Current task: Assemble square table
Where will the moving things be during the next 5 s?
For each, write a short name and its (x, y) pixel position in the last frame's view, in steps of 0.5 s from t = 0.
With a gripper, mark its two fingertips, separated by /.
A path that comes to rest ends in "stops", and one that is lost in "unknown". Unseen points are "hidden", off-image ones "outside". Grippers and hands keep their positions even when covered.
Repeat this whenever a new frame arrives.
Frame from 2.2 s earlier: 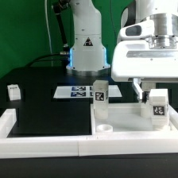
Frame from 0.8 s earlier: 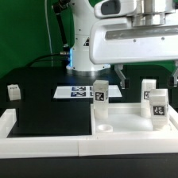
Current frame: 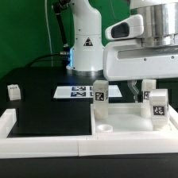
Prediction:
white table leg: (159, 110) (161, 109) (164, 109) (164, 109) (165, 109) (170, 108) (166, 108) (166, 109) (166, 109) (166, 109) (168, 109)
white square tabletop: (133, 120) (134, 120) (137, 120) stops
gripper: (144, 101)/outside (154, 101)/(170, 101) (158, 100)/(171, 102) (158, 100)/(171, 102) (159, 100)/(170, 102) (175, 99)/(176, 101) (167, 98)/outside (161, 100)/outside (155, 102)/outside (164, 103)/(176, 105) (173, 104)/outside

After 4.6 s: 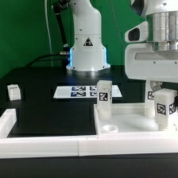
white table leg: (166, 109) (168, 109) (168, 110) (168, 110) (168, 110) (169, 110) (169, 110) (169, 110) (168, 111) stops
gripper: (165, 103)/(176, 105) (174, 104)/outside (174, 104)/(176, 107) (161, 102)/outside (156, 98)/outside (166, 99)/outside (168, 99)/(176, 103) (172, 100)/(173, 105) (165, 99)/outside (156, 101)/outside (163, 102)/(176, 105)

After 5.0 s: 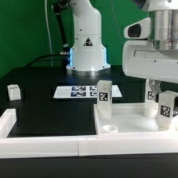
gripper: (163, 102)/(176, 105) (169, 103)/(173, 107) (167, 101)/(176, 106) (158, 102)/outside (153, 103)/outside (160, 104)/(174, 107) (162, 103)/(164, 107) (163, 102)/(167, 109) (159, 101)/outside (154, 104)/outside (161, 104)/(176, 106)

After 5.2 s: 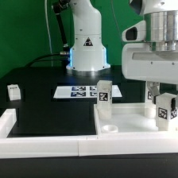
white table leg: (167, 113) (168, 113) (168, 113) (168, 113) (168, 113) (168, 113) (168, 113) (162, 113) stops
white square tabletop: (137, 120) (137, 120) (137, 120) (137, 120) (137, 120) (137, 120) (136, 119) (132, 118) stops
gripper: (161, 104)/(175, 107) (167, 103)/(168, 108) (164, 102)/(175, 110) (156, 104)/outside (156, 104)/outside (162, 105)/(176, 107) (169, 103)/(172, 108) (165, 104)/(164, 109) (152, 86)/(151, 93) (141, 80)/(140, 86) (124, 71)/(126, 73)

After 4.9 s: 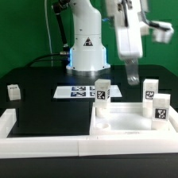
gripper: (133, 79)/(134, 82) (106, 62)/(113, 60) (93, 63)/(111, 59) (51, 67)/(76, 64) (46, 67)/(74, 66) (24, 82)/(50, 81) (32, 84)/(58, 82) (6, 90)/(30, 87) (5, 90)/(29, 86) (4, 90)/(27, 87) (1, 92)/(24, 89)

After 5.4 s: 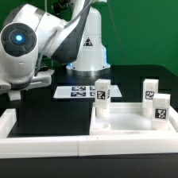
white table leg: (14, 92) (14, 92) (17, 89) (31, 73) (52, 61) (62, 55) (70, 56) (86, 66) (84, 74) (71, 78) (79, 83)
gripper: (4, 94)/(22, 91) (8, 93)/(18, 91) (10, 93)/(20, 91) (29, 68)/(40, 66) (34, 67)/(46, 66) (57, 43)/(71, 43) (58, 46)/(72, 47) (84, 57)/(100, 59) (88, 59)/(104, 61) (67, 68)/(82, 69) (97, 71)/(113, 70)

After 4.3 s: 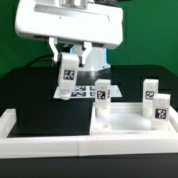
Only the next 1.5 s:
white table leg: (68, 76) (76, 81) (84, 86) (90, 91)
gripper: (61, 63)/(76, 65) (85, 72)/(101, 72) (96, 72)/(112, 72) (81, 78)/(97, 78)

